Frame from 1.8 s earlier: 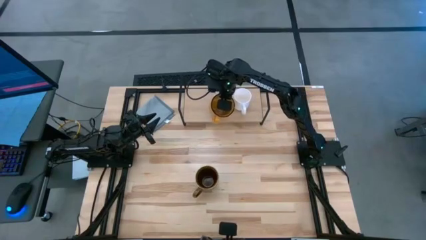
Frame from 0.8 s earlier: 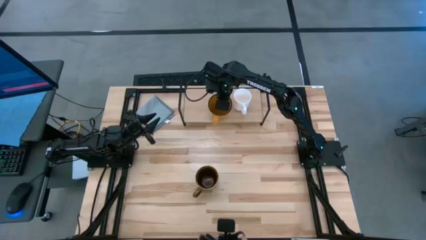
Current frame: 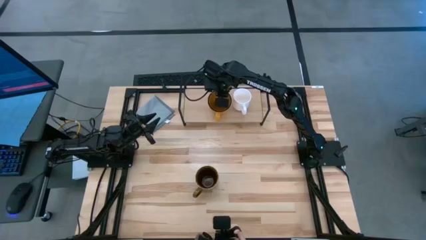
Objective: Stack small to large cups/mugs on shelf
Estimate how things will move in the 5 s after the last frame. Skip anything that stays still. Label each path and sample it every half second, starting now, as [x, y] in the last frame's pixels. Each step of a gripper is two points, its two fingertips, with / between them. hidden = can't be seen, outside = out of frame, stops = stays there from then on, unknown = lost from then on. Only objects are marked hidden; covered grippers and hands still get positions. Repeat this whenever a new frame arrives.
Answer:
robot's right gripper: [220, 93]/[220, 90] [220, 93]/[220, 90] [218, 94]/[219, 87] [217, 93]/[218, 87] [219, 90]/[220, 83] [232, 96]/[233, 92] [231, 101]/[232, 97] [251, 86]/[253, 82] [268, 96]/[270, 91] [254, 123]/[255, 119] [253, 128]/[254, 124]

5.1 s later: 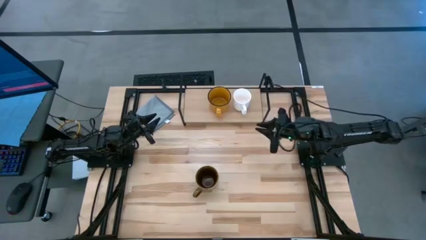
robot's left gripper: [157, 114]/[160, 118] [157, 114]/[160, 118] [161, 120]/[163, 123] [150, 115]/[149, 120] [173, 120]/[173, 126] [201, 139]/[199, 145] [210, 155]/[208, 161] [211, 158]/[209, 163] [211, 162]/[209, 168] [212, 166]/[210, 171] [215, 166]/[213, 171]
robot's right gripper: [255, 128]/[257, 124] [266, 125]/[267, 122] [267, 125]/[269, 121] [268, 121]/[270, 117] stops

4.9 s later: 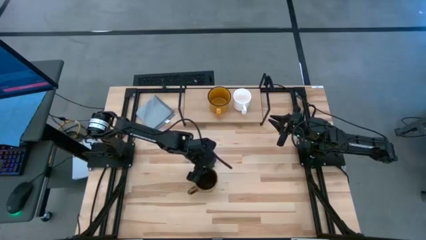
olive-brown ceramic mug: [205, 181] [205, 180] [208, 178] [206, 162] [202, 142] [196, 119] [194, 106] [194, 102] stops
robot's left gripper: [215, 167]/[213, 172] [214, 168]/[214, 169] [214, 165]/[214, 166] [212, 154]/[212, 154] [201, 126]/[201, 127] [193, 106]/[193, 106] [193, 90]/[193, 90] stops

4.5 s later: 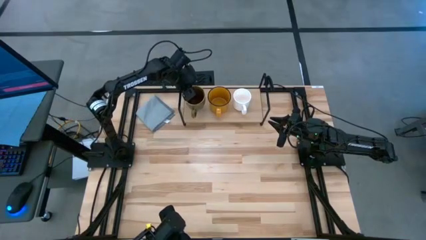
robot's left gripper: [193, 87]/[193, 87] [193, 88]/[193, 88] [192, 88]/[192, 88] [194, 92]/[194, 92] [195, 90]/[195, 90] [194, 89]/[196, 92] [194, 90]/[196, 92] [195, 90]/[197, 94] [194, 88]/[197, 94] [192, 76]/[196, 82] [179, 58]/[183, 66]

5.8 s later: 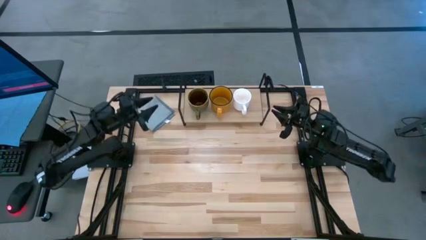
robot's left gripper: [153, 97]/[157, 104] [149, 103]/[154, 108] [150, 106]/[155, 111] [154, 108]/[158, 112] [155, 109]/[160, 114] stops

